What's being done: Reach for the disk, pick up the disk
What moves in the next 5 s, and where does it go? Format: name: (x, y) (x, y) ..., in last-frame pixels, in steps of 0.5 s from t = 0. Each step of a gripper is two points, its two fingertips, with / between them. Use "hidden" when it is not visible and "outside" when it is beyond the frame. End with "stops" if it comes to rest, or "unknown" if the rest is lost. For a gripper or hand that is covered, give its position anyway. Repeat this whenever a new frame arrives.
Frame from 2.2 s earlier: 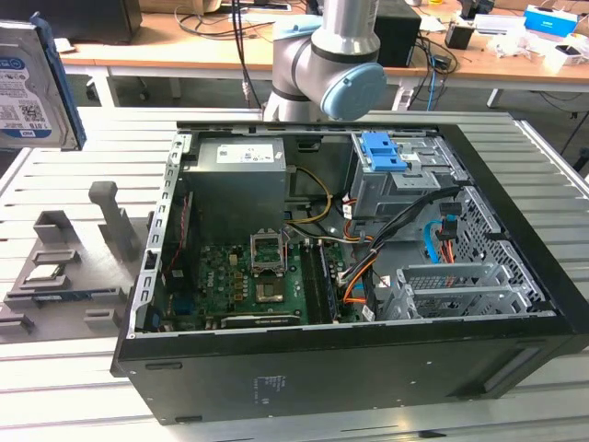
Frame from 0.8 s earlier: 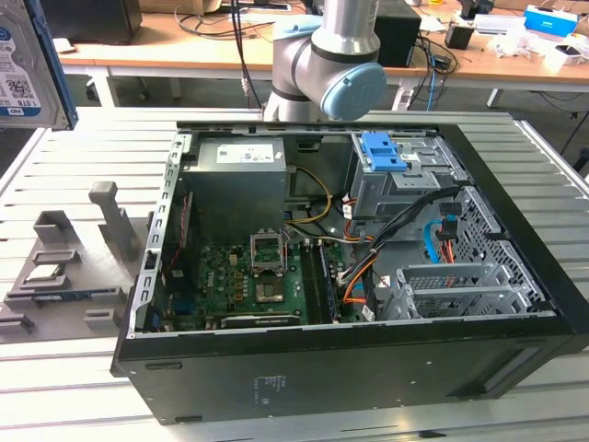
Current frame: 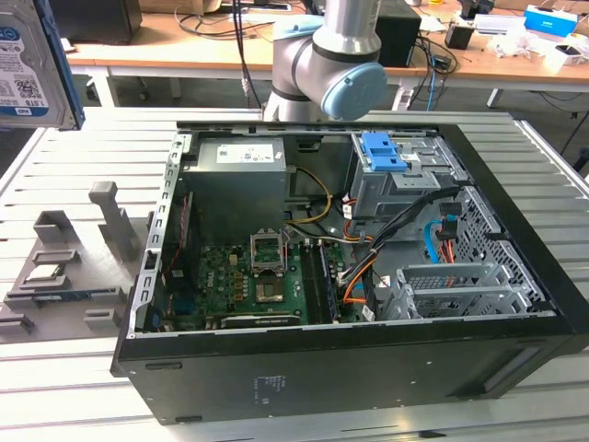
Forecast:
hard disk in blue caddy: (16, 59) (30, 59) (44, 60) (58, 60) (73, 61) (88, 61) (109, 61) (127, 62) (142, 62) (161, 62) (178, 63)
gripper: outside outside outside (19, 37)/(8, 48) (35, 37)/(25, 48) (53, 38)/(44, 48) (74, 38)/(66, 49) (95, 39)/(88, 49) (109, 39)/(103, 50) (124, 39)/(118, 50) (144, 40)/(140, 50)

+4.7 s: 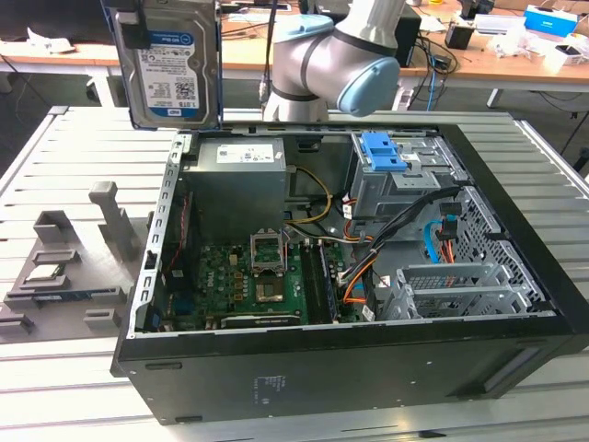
hard disk in blue caddy: (168, 63) (185, 63) (204, 63) (224, 64) (241, 64) (258, 64) (275, 65) (293, 65) (299, 66) (301, 69) (303, 74)
gripper: (135, 40)/(130, 50) (150, 40)/(146, 50) (170, 41)/(168, 51) (188, 41)/(186, 51) (211, 42)/(210, 52) (228, 42)/(228, 52) (242, 43)/(243, 53) (261, 43)/(262, 53) (268, 43)/(270, 53) (269, 45)/(271, 55) (270, 53)/(272, 64)

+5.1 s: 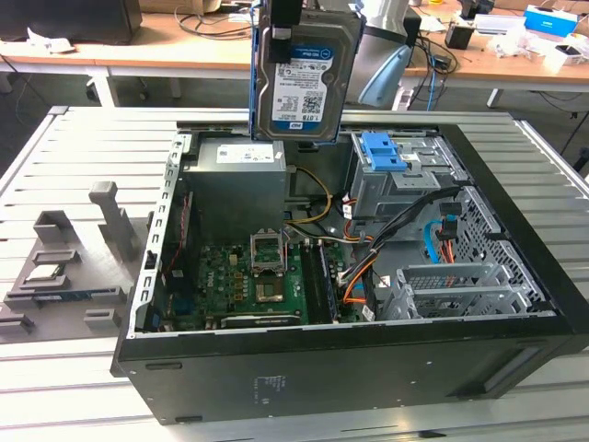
hard disk in blue caddy: (303, 75) (304, 82) (306, 88) (307, 94) (308, 98) (309, 102) (311, 108) (313, 116) (315, 123) (316, 131) (318, 138)
gripper: (270, 54)/(272, 65) (270, 60)/(273, 72) (271, 64)/(273, 76) (271, 70)/(274, 83) (272, 75)/(274, 88) (272, 81)/(275, 95) (273, 86)/(275, 101) (273, 93)/(276, 108) (274, 101)/(277, 117) (275, 107)/(277, 124) (275, 114)/(278, 132)

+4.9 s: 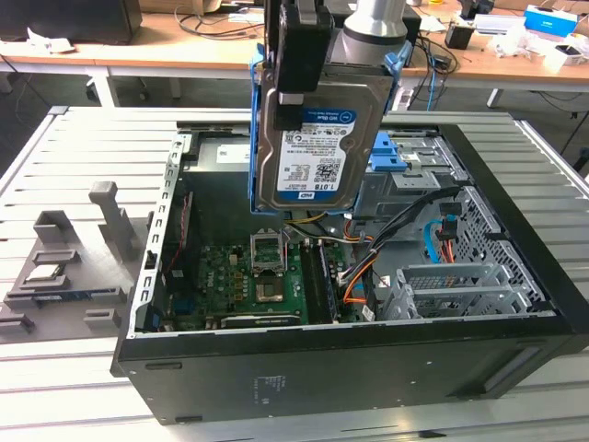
hard disk in blue caddy: (318, 137) (319, 143) (321, 152) (324, 164) (327, 175) (330, 186) (333, 197) (337, 205) (341, 208) (356, 210) (387, 210)
gripper: (275, 112)/(278, 130) (276, 119)/(279, 138) (276, 126)/(279, 146) (277, 138)/(281, 160) (278, 148)/(282, 170) (279, 156)/(282, 179) (280, 168)/(284, 193) (281, 183)/(285, 211) (281, 184)/(286, 212) (295, 184)/(300, 212) (330, 184)/(338, 212)

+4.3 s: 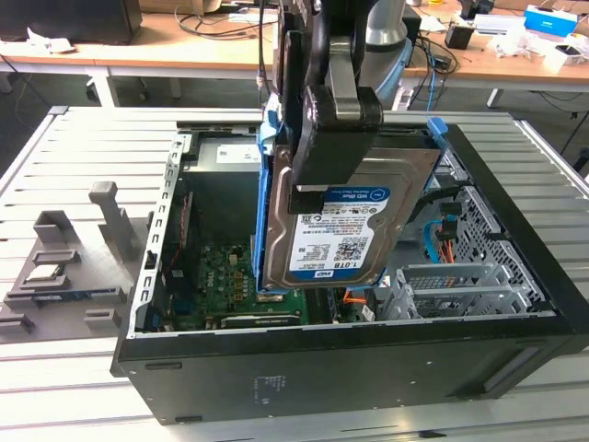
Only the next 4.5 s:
hard disk in blue caddy: (344, 210) (374, 210) (405, 210) (435, 211) (465, 211) (502, 211) (534, 212) (537, 214) (526, 210) (515, 205)
gripper: (288, 184)/(293, 212) (314, 184)/(321, 212) (344, 185)/(353, 212) (370, 185)/(381, 212) (412, 185)/(426, 212) (452, 186)/(469, 212) (488, 186)/(507, 212) (500, 190)/(520, 216) (487, 185)/(505, 209) (477, 182)/(493, 205)

